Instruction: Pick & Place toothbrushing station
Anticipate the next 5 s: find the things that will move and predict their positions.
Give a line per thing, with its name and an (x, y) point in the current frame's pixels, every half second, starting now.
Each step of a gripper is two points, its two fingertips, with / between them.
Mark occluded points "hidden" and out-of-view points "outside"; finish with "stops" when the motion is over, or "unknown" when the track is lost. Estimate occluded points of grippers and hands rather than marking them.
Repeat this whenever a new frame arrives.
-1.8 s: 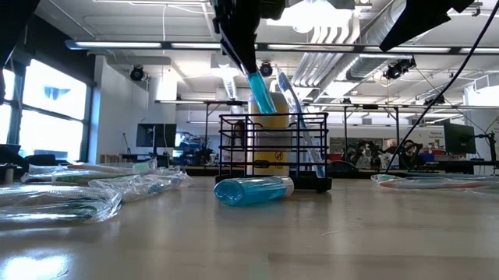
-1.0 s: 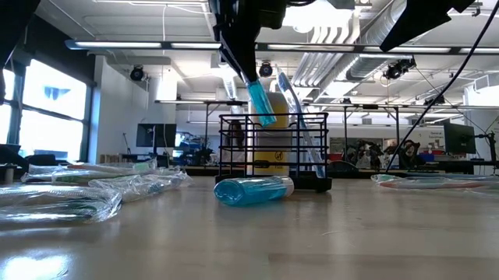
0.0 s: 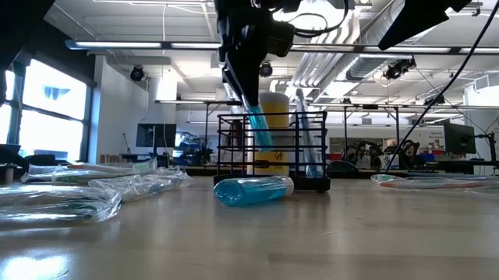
small blue mouthwash bottle: (258, 124) (260, 125) (261, 132) (262, 137) (260, 145) stops
robot's left gripper: (248, 111)/(250, 108) (249, 114)/(251, 110) (252, 125)/(254, 121) (251, 124)/(254, 120) (251, 125)/(254, 120) (264, 99)/(268, 92) (227, 64)/(229, 56) (202, 51)/(202, 42) (127, 88)/(124, 84) (138, 125)/(140, 123) (140, 148)/(145, 147)

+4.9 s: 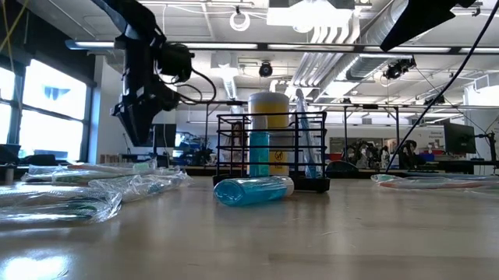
wrapped white and teal toothbrush: (94, 168) (94, 168) (94, 168) (94, 168) (91, 168) (100, 152) (176, 44) (216, 37) (232, 56) (238, 68) (243, 84)
robot's left gripper: (138, 145)/(143, 144) (140, 155)/(145, 154) (138, 161)/(142, 160) (134, 167)/(139, 166) (136, 167)/(136, 167) (147, 144)/(147, 144) (210, 11)/(210, 11) outside (233, 8)/(233, 8) (240, 28)/(240, 28) (247, 48)/(247, 48)
robot's right gripper: (380, 49)/(383, 45) (371, 51)/(375, 46) (371, 50)/(375, 46) (371, 50)/(375, 46) (371, 51)/(375, 45) (373, 52)/(376, 47) (373, 53)/(377, 48) (361, 40)/(367, 35) (355, 30)/(362, 26) stops

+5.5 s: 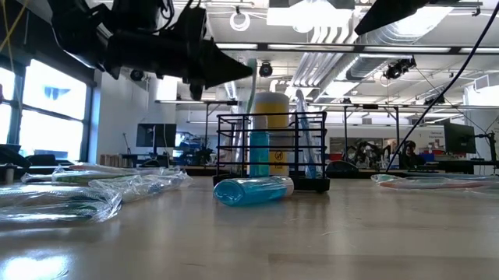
robot's left gripper: (251, 73)/(251, 73) (251, 79)/(251, 79) (249, 85)/(250, 83) (249, 81)/(251, 76) (249, 61)/(250, 55) (209, 59)/(208, 54) (165, 113)/(166, 112) (155, 144)/(158, 143) (165, 150)/(168, 150) (160, 152)/(165, 152) (150, 157)/(159, 156)
robot's right gripper: (355, 32)/(363, 28) (355, 32)/(363, 27) (355, 33)/(363, 28) (355, 33)/(363, 28) (355, 33)/(363, 28) (356, 35)/(364, 31) (350, 63)/(359, 57) (346, 65)/(355, 58) stops

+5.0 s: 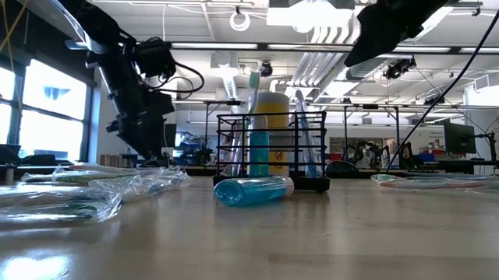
wrapped orange and white toothbrush: (117, 170) (117, 170) (117, 170) (117, 169) (124, 145) (139, 92) (157, 45) (188, 20) (225, 46) (243, 74) (244, 92)
robot's left gripper: (150, 157)/(159, 156) (145, 177)/(155, 178) (139, 185)/(148, 187) (142, 186)/(142, 186) (153, 154)/(153, 154) (174, 91)/(174, 91) (195, 11)/(195, 11) outside (245, 13)/(245, 13) (257, 40)/(257, 40) (257, 61)/(257, 61)
robot's right gripper: (345, 64)/(355, 58) (345, 65)/(354, 59) (346, 67)/(355, 61) (347, 68)/(355, 63) (353, 78)/(359, 73) (354, 78)/(360, 72) (371, 29)/(377, 32) (363, 12)/(372, 15) (360, 6)/(370, 9) stops

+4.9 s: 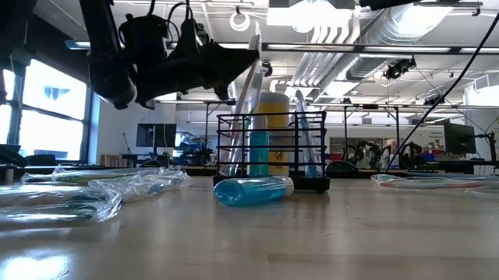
wrapped orange and white toothbrush: (244, 92) (243, 92) (246, 106) (248, 115) (248, 116) (247, 118) (247, 117) (247, 117) (246, 118) stops
robot's left gripper: (259, 57)/(259, 57) (256, 61)/(256, 61) (262, 80)/(262, 79) (262, 85)/(262, 85) (263, 95)/(262, 93) (264, 98)/(261, 89) (263, 83)/(257, 73) (262, 80)/(257, 70) (262, 75)/(257, 65) (240, 71)/(239, 62) (174, 91)/(174, 83)
robot's right gripper: (359, 4)/(369, 7) (360, 6)/(369, 9) (359, 5)/(369, 8) (359, 5)/(369, 9) (356, 13)/(366, 16) (355, 16)/(365, 18) (355, 16)/(365, 18) (355, 18)/(366, 20) stops

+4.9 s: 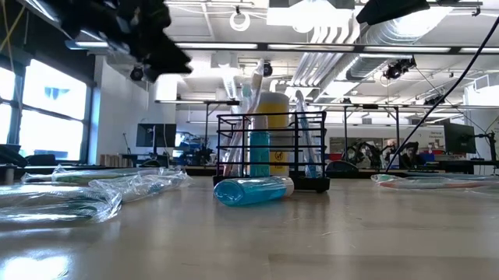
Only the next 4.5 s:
wrapped green toothbrush: (98, 178) (98, 178) (98, 178) (97, 178) (95, 177) (106, 166) (133, 138) (167, 16) (195, 34) (228, 53)
robot's left gripper: (191, 74)/(189, 64) (141, 132)/(145, 130) (167, 152)/(172, 151) (165, 168)/(170, 169) (159, 180)/(163, 182) (161, 176)/(161, 176) (180, 123)/(180, 123) outside outside (225, 14)/(225, 13)
robot's right gripper: (357, 21)/(366, 23) (356, 20)/(366, 22) (356, 21)/(366, 22) (358, 24)/(367, 26) (358, 25)/(367, 26) (358, 25)/(367, 27) (360, 29)/(368, 31) (360, 29)/(369, 31) (357, 28)/(366, 29) (354, 33)/(364, 34)

